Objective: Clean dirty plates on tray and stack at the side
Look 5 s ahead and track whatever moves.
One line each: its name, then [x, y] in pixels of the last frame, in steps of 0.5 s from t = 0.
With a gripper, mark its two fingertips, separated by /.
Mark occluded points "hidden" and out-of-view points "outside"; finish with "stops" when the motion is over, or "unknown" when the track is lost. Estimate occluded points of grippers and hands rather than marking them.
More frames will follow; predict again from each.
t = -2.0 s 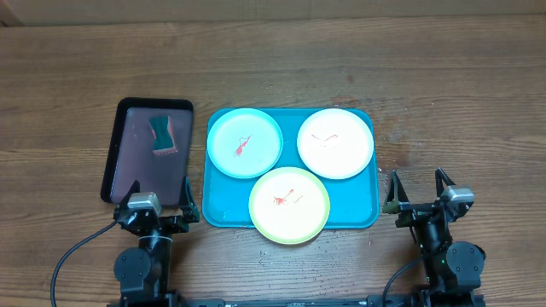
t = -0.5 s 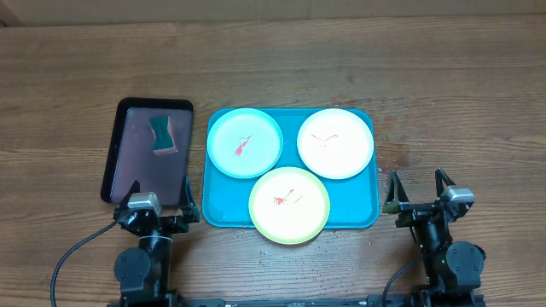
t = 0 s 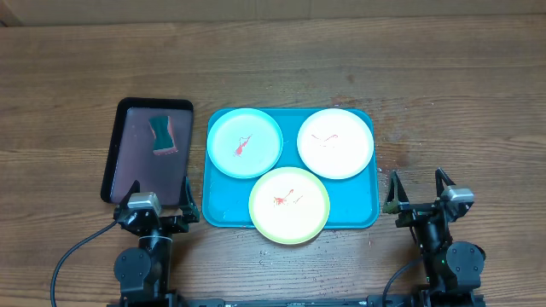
green and pink sponge: [163, 135] [163, 135] [163, 135] [163, 135] [163, 135] [163, 135] [163, 135] [163, 136] [164, 137] [163, 143] [162, 153]
robot's left gripper: [140, 182]/[184, 178] [140, 182]/[184, 178] [141, 189]/[185, 184] [126, 188]/[174, 179] [130, 184]/[177, 173] [124, 140]/[165, 128] [134, 113]/[163, 104] [152, 130]/[168, 125] [156, 134]/[168, 131] [162, 139]/[162, 139] [160, 150]/[160, 150]
robot's right gripper: [394, 172]/[437, 170] [400, 171]/[444, 171] [392, 176]/[435, 176] [384, 163]/[426, 164] [365, 151]/[401, 154] [348, 151]/[385, 147] [347, 151]/[383, 149] [347, 151]/[382, 148] [349, 150]/[381, 148] [349, 160]/[381, 159] [341, 188]/[367, 192]

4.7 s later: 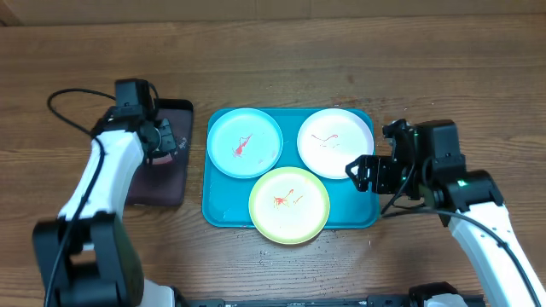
green and pink sponge: [161, 148] [163, 156] [164, 165] [164, 165] [164, 168] [165, 171] [143, 121] [140, 106] [244, 144] [309, 188] [307, 194]
robot's left gripper: [157, 142]/[157, 142] [160, 150]/[161, 150] [164, 158]/[164, 158] [164, 159]/[164, 159] [164, 162]/[164, 162] [165, 165]/[165, 165] [144, 118]/[144, 118] [132, 111]/[132, 111] [250, 139]/[250, 139] [315, 185]/[315, 185] [286, 191]/[286, 191]
robot's right gripper: [347, 171]/[377, 172] [337, 197]/[363, 201] [318, 198]/[342, 197] [327, 195]/[336, 195] [328, 196]/[334, 195] [329, 197]/[335, 197] stops

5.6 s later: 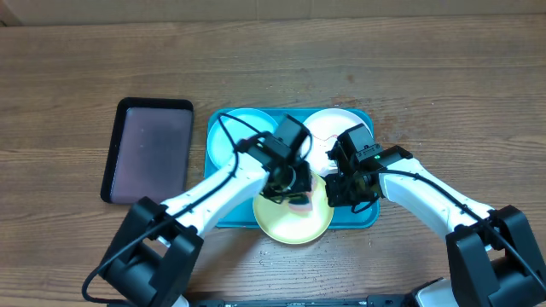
green and pink sponge: [300, 197] [290, 192] [294, 196] [300, 204] [300, 204] [298, 195] [296, 194] [282, 191] [235, 164] [183, 156] [170, 158]
yellow plate: [293, 206] [293, 204] [294, 206] [295, 208] [295, 208] [296, 207] [297, 207] [297, 207] [296, 207] [293, 209] [299, 172]
robot's left gripper: [303, 191]/[304, 191] [286, 191]/[286, 191] [293, 186]/[293, 186] [303, 200]/[304, 200] [285, 204]/[285, 204] [277, 210]/[277, 210] [293, 184]/[294, 184] [283, 190]/[284, 190] [233, 151]/[233, 151] [176, 146]/[176, 146] [168, 148]/[168, 148]
robot's right gripper: [332, 199]/[332, 199] [332, 199]/[332, 199] [333, 202]/[333, 202] [333, 203]/[334, 203] [333, 203]/[333, 203] [333, 204]/[334, 204] [334, 202]/[335, 202] [333, 203]/[339, 203] [331, 204]/[337, 204] [328, 202]/[328, 202] [339, 160]/[339, 160]

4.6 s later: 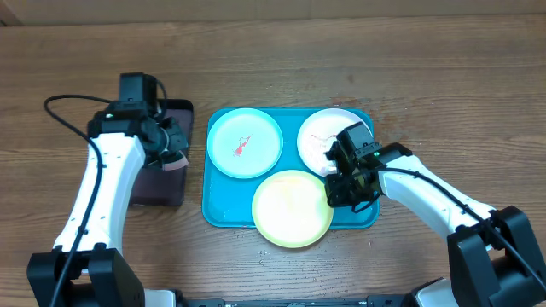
yellow plate: [293, 209] [300, 167] [302, 156] [292, 147] [283, 138] [286, 125] [359, 107] [416, 106] [418, 129] [412, 139] [412, 139]
robot's left gripper: [170, 147]/[170, 147] [168, 149]/[168, 149] [167, 151]/[167, 151] [166, 151]/[166, 151] [166, 151]/[166, 151] [166, 150]/[166, 150] [165, 143]/[165, 143] [164, 140]/[165, 140] [164, 147]/[165, 146] [149, 147]/[179, 141] [154, 143]/[179, 136]
robot's right gripper: [332, 199]/[332, 199] [343, 155]/[343, 155] [334, 147]/[334, 147] [313, 140]/[313, 140] [311, 137]/[311, 137] [316, 134]/[316, 134] [388, 118]/[388, 118] [462, 134]/[462, 134] [447, 156]/[447, 156] [427, 148]/[439, 159] [392, 142]/[407, 149]

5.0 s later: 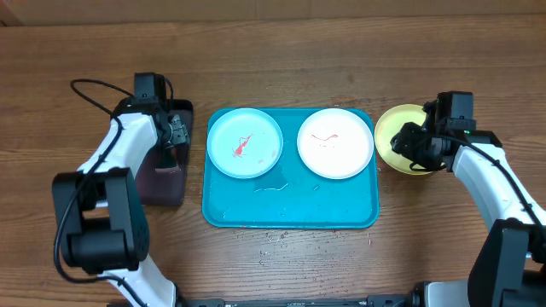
robot's left gripper: [154, 143]/[179, 136] [166, 140]/[167, 139] [152, 160]/[182, 152] [169, 158]/[169, 158] [153, 151]/[179, 145] [156, 153]/[182, 146] [157, 153]/[181, 146] [157, 153]/[181, 146] [158, 153]/[180, 147] [159, 152]/[179, 146] [164, 154]/[179, 150]
robot's right gripper: [392, 142]/[407, 149] [393, 143]/[406, 149] [393, 143]/[406, 149] [393, 146]/[405, 152] [362, 132]/[379, 134] [316, 114]/[335, 108] [283, 127]/[299, 120] [278, 137]/[291, 132] [276, 138]/[282, 137] stops

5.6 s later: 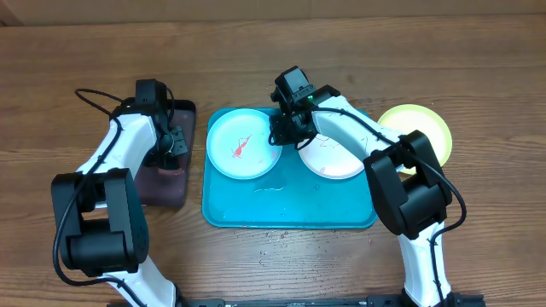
green and pink sponge: [170, 159] [162, 147] [149, 131] [147, 130] [148, 132] [148, 135] [148, 135] [160, 141] [185, 141] [209, 141] [233, 141]
robot's left gripper: [170, 155]/[171, 155] [148, 127]/[148, 127] [147, 137]/[147, 137] [153, 131]/[153, 131] [147, 138]/[147, 137] [148, 137]/[148, 137] [148, 137]/[148, 137] [159, 141]/[159, 141] [229, 131]/[229, 131] [244, 141]/[244, 141] [237, 130]/[237, 130]

